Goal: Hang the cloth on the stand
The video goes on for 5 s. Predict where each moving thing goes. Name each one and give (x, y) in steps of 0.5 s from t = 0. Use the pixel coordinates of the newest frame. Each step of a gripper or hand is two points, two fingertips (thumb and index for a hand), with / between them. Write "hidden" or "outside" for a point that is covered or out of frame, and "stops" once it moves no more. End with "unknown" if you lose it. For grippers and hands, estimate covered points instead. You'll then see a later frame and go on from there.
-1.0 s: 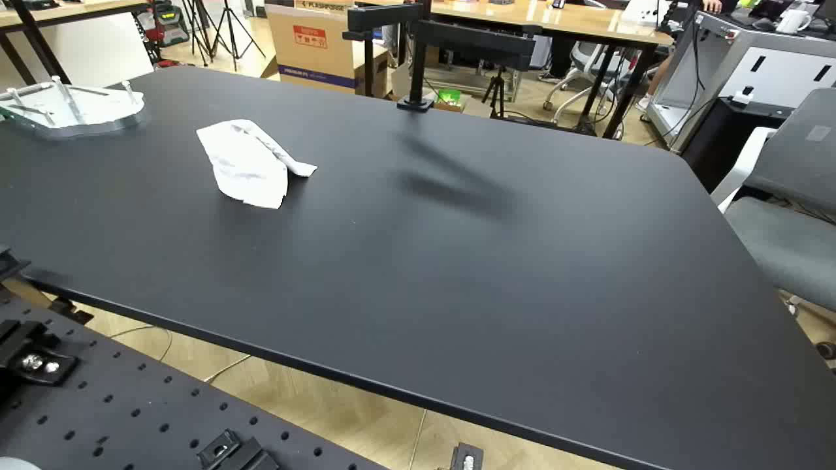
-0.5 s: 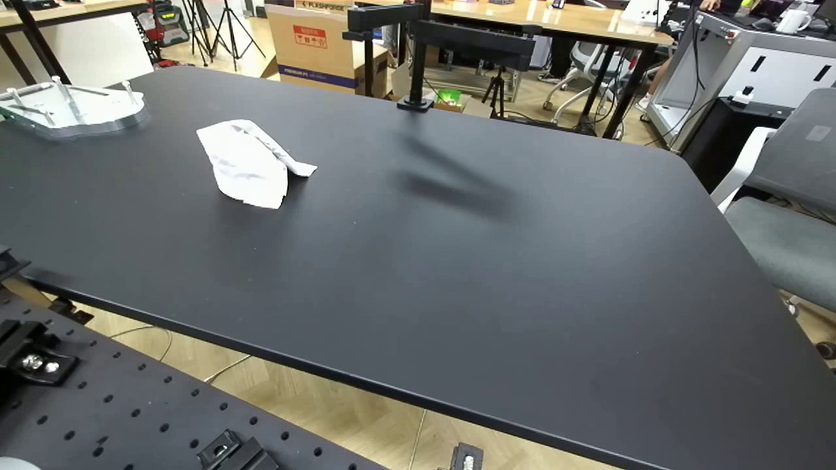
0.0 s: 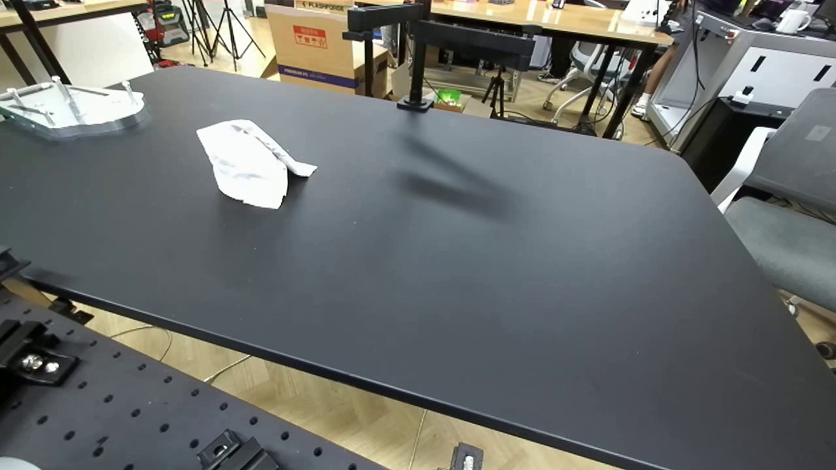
white patterned cloth: (251, 163) (251, 163) (251, 163) (251, 163) (251, 163) (251, 163) (254, 166) (258, 168) (270, 129) (284, 89) (326, 46)
black robot gripper: outside outside (110, 27)/(200, 38) (138, 61)/(219, 71) (170, 99)/(242, 110) (201, 135)/(263, 147) (216, 147)/(265, 155) (235, 154)/(255, 159) (248, 95)/(262, 98) (260, 40)/(268, 40) outside
bystander's hand: outside outside outside outside outside outside outside (695, 16)/(700, 22) (717, 21)/(723, 26) (737, 25)/(745, 30) (747, 24)/(755, 32)

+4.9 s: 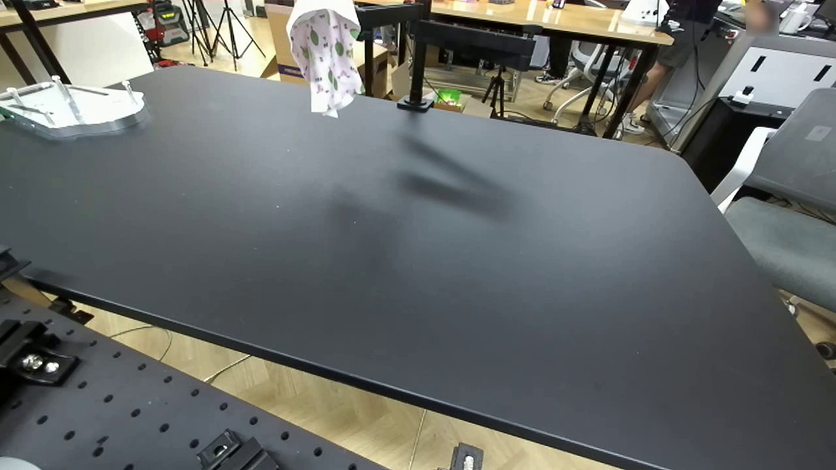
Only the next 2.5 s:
white patterned cloth: (325, 46) (329, 49) (354, 33) (364, 34) stops
bystander's hand: (747, 23)/(755, 31) (748, 26)/(755, 33) (733, 29)/(738, 38) (725, 32)/(730, 41) stops

